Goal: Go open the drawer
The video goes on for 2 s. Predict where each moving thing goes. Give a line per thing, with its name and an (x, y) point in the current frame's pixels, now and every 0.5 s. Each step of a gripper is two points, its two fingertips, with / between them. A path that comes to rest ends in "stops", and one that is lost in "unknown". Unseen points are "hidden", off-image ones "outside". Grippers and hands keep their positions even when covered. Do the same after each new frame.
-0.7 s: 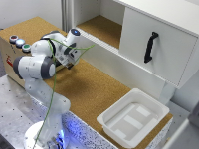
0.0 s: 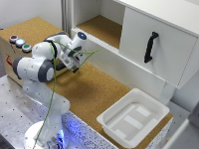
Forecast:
wooden drawer with black handle: (53, 64) (56, 66) (57, 68) (59, 69) (59, 69)
gripper: (72, 63)/(70, 61) (75, 65)/(73, 63) (77, 67)/(75, 65) (79, 69)/(78, 67) (81, 71)/(78, 68)

